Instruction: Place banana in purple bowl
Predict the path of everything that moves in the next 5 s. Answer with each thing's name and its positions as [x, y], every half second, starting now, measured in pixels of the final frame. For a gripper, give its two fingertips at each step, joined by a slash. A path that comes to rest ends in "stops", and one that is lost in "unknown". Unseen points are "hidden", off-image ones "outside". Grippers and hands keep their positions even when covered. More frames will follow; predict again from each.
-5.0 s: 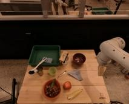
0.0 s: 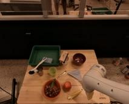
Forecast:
yellow banana: [75, 94] [75, 94] [75, 94] [75, 94] [75, 94] [75, 94] [75, 94] [75, 94] [75, 95] [76, 96] [79, 97]
robot's right gripper: [89, 98]/[80, 81] [87, 101]/[78, 84] [85, 102]/[76, 86] [84, 103]/[75, 87] [83, 103]/[74, 87] [83, 103]/[74, 88] [83, 103]/[75, 88] [83, 103]/[75, 87] [82, 100]/[77, 90] [80, 95]/[79, 94] [83, 95]/[83, 94]

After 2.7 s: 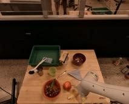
yellow banana: [75, 94] [75, 94] [75, 94] [75, 95] [77, 96] [79, 95] [78, 91] [78, 87] [78, 83] [78, 79] [77, 75]
robot's right gripper: [83, 103]/[75, 88] [83, 103]/[75, 88] [83, 102]/[76, 88] [81, 98]/[77, 92] [80, 95]/[80, 94] [85, 94]/[85, 93] [87, 91]/[86, 90] [86, 87]/[85, 86] [84, 83]/[84, 82] [84, 78]/[83, 77] [82, 73]/[82, 72]

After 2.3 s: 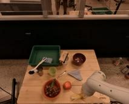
yellow banana: [79, 97] [78, 93] [78, 89] [78, 85] [78, 81] [77, 77] [77, 73] [77, 69] [77, 65] [76, 61] [76, 57]
robot's right gripper: [83, 95]/[83, 94] [87, 93]/[87, 92] [85, 89]/[85, 88] [84, 85]/[84, 84] [84, 79]/[83, 78] [83, 75]/[82, 74] [82, 71]/[82, 70] [81, 67]/[81, 66] [80, 63]/[80, 62] [79, 60]/[79, 60] [78, 58]/[78, 57]

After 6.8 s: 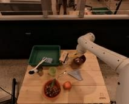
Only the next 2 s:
yellow banana: [76, 55] [76, 56] [78, 56] [81, 57] [84, 58]
robot's right gripper: [78, 55]/[78, 55] [79, 55]/[78, 55] [80, 57]/[78, 53] [83, 60]/[78, 50] [84, 60]/[78, 50]

